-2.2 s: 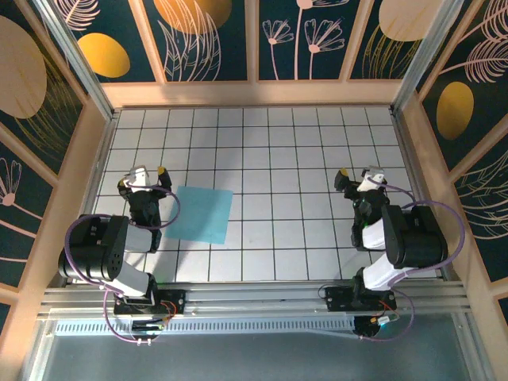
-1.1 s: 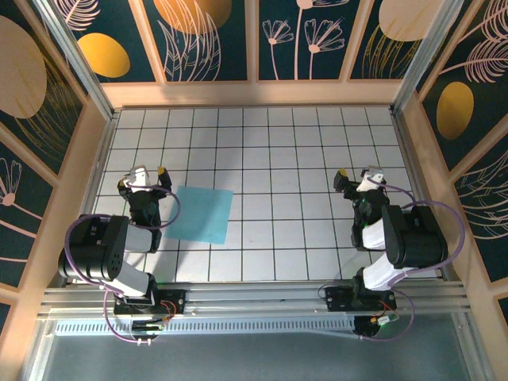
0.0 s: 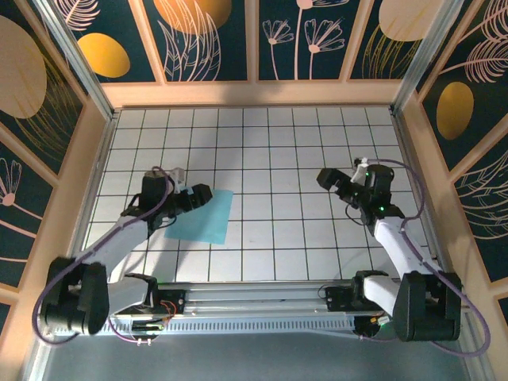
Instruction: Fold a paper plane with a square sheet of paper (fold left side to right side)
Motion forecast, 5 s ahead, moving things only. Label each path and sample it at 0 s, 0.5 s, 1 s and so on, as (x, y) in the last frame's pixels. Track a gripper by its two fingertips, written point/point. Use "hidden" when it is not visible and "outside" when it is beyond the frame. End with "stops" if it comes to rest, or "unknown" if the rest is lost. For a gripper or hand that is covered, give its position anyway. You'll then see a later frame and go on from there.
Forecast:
light blue paper sheet: (200, 214) (202, 214) (227, 212) (250, 207) (256, 206) (256, 206) (255, 206) (255, 206) (256, 203) (260, 196) (278, 171)
robot's left gripper: (192, 199)/(209, 192) (205, 211)/(220, 204) (229, 209)/(242, 201) (255, 205)/(267, 194) (254, 202)/(268, 191) (236, 214)/(250, 206) (234, 218)/(248, 211) (236, 217)/(250, 210) (237, 217)/(250, 210) (219, 202)/(233, 192) (220, 173)/(230, 176)
robot's right gripper: (319, 174)/(336, 185) (305, 176)/(325, 185) (309, 175)/(329, 184) (311, 174)/(332, 185) (310, 174)/(330, 183) (274, 177)/(300, 178) (261, 189)/(285, 185) (258, 192)/(281, 188) (257, 202)/(270, 198) (262, 191)/(267, 191) (268, 167)/(271, 167)

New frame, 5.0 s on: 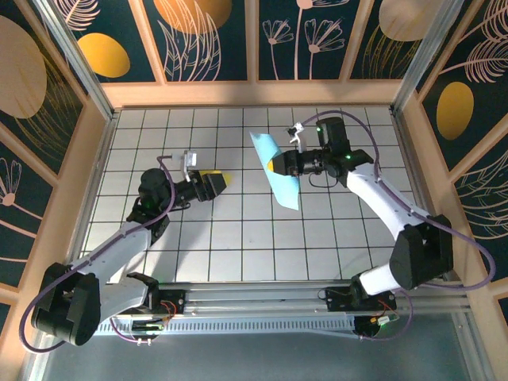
light blue paper sheet: (278, 171) (266, 169) (253, 167) (253, 182) (251, 202) (249, 203) (252, 204) (255, 206) (259, 205) stops
robot's left gripper: (220, 173)/(230, 175) (231, 157)/(236, 167) (234, 161)/(235, 163) (234, 167)/(234, 167) (234, 194)/(234, 194) (231, 197)/(231, 197) (229, 197)/(234, 195) (239, 193)/(248, 190) (251, 194)/(261, 190) (257, 192)/(257, 192) (256, 192)/(256, 192)
robot's right gripper: (268, 167)/(270, 167) (259, 171)/(259, 169) (260, 168)/(261, 166) (274, 160)/(283, 157) (272, 174)/(283, 176) (269, 191)/(270, 191) (271, 203)/(273, 204) (269, 203)/(273, 204) (268, 203)/(272, 204) (269, 203)/(272, 204) (275, 192)/(285, 197)

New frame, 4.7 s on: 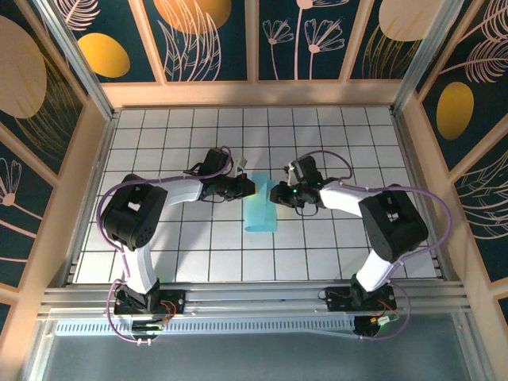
robot's left gripper: (256, 192)/(256, 192) (257, 192)/(257, 192) (257, 192)/(257, 192) (251, 188)/(257, 186) (241, 195)/(252, 192) (244, 203)/(254, 201) stops
robot's right gripper: (271, 198)/(276, 200) (266, 191)/(276, 196) (261, 196)/(265, 199) (265, 200)/(265, 200) (268, 201)/(269, 201) (269, 202)/(270, 203) (273, 193)/(279, 197) (295, 185)/(302, 189) stops

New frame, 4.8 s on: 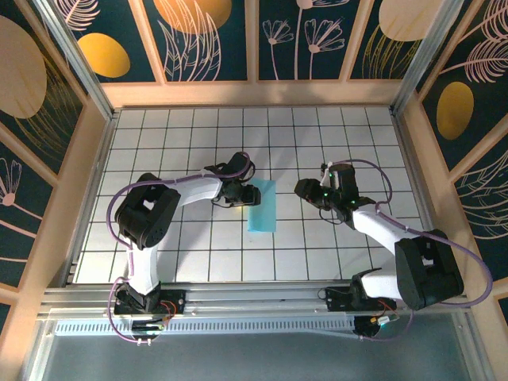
robot's left gripper: (245, 203)/(257, 202) (245, 203)/(257, 202) (245, 203)/(257, 202) (245, 203)/(257, 202) (245, 203)/(257, 202) (245, 203)/(257, 202) (245, 203)/(257, 202) (245, 203)/(257, 202) (245, 200)/(259, 199) (261, 194)/(263, 194) (260, 205)/(260, 205)
robot's right gripper: (296, 188)/(303, 193) (296, 188)/(303, 193) (295, 189)/(302, 194) (294, 191)/(301, 196) (289, 195)/(296, 199) (276, 199)/(278, 200) (269, 205)/(269, 205) (270, 210)/(270, 210) stops

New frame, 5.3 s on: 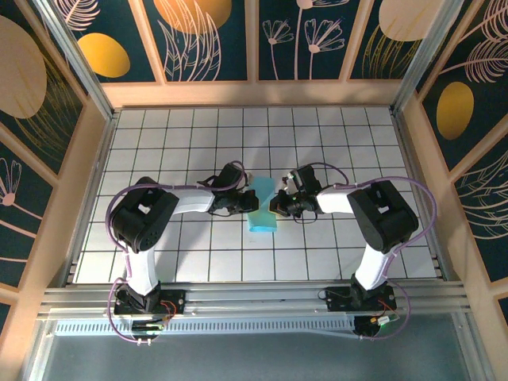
robot's left gripper: (256, 207)/(256, 207) (250, 207)/(250, 207) (241, 204)/(241, 204) (254, 208)/(254, 208) (253, 208)/(253, 208) (253, 208)/(253, 208) (254, 208)/(254, 208) (252, 215)/(252, 215) (245, 224)/(245, 224) (256, 211)/(256, 211) (258, 218)/(258, 218)
robot's right gripper: (270, 210)/(270, 210) (270, 210)/(270, 210) (270, 210)/(270, 210) (269, 210)/(270, 210) (269, 210)/(269, 210) (264, 200)/(264, 200) (255, 200)/(256, 200) stops

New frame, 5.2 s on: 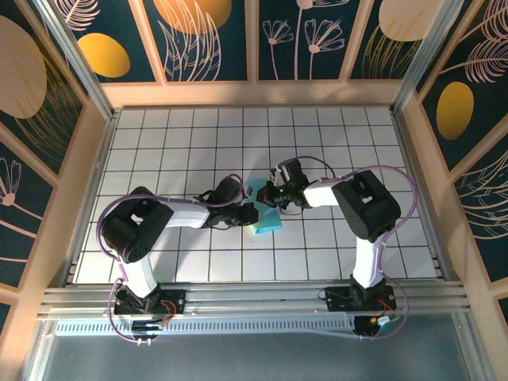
robot's left gripper: (257, 219)/(257, 219) (255, 227)/(255, 227) (253, 235)/(253, 235) (251, 238)/(251, 238) (259, 231)/(259, 231) (254, 236)/(254, 236) (252, 206)/(252, 206) stops
robot's right gripper: (257, 200)/(257, 200) (257, 200)/(257, 200) (257, 200)/(257, 200) (257, 200)/(257, 200) (257, 200)/(257, 200) (257, 200)/(257, 200) (257, 200)/(257, 200) (257, 200)/(257, 200) (257, 197)/(259, 197) (259, 208)/(259, 208) (261, 216)/(262, 216)

